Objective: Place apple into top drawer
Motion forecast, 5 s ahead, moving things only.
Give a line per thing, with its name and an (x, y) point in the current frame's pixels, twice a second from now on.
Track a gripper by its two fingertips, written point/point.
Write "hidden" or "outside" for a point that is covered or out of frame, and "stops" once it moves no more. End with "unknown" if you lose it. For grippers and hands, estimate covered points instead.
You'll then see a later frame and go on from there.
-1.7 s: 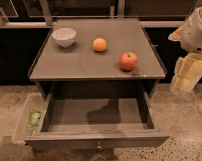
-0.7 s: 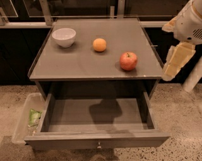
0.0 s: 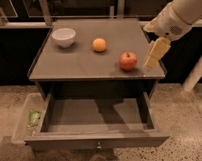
red apple: (128, 61) (128, 61) (128, 61) (128, 61) (128, 61) (128, 61) (128, 61) (128, 61) (128, 62) (128, 63) (132, 67)
robot gripper with yellow fingers: (146, 69)/(144, 29) (140, 71)/(138, 34) (136, 71)/(134, 37) (131, 70)/(130, 38) (125, 69)/(124, 40) (126, 72)/(126, 44) (126, 74)/(126, 47) (125, 74)/(126, 50) (124, 72)/(125, 53) (124, 72)/(125, 56) (128, 75)/(128, 59)

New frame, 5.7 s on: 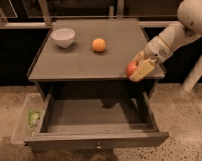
red apple: (136, 71) (139, 79) (139, 86) (138, 90) (135, 98) (132, 108) (125, 117) (120, 116) (117, 115) (116, 118) (116, 119)
robot gripper with yellow fingers: (133, 79)/(132, 63) (134, 87)/(134, 71) (132, 96)/(133, 78) (130, 98)/(133, 81) (127, 106)/(131, 89) (124, 115)/(128, 100) (118, 123)/(122, 109) (113, 122)/(117, 108) (110, 122)/(115, 108) (110, 125)/(114, 111) (110, 126)/(114, 112)

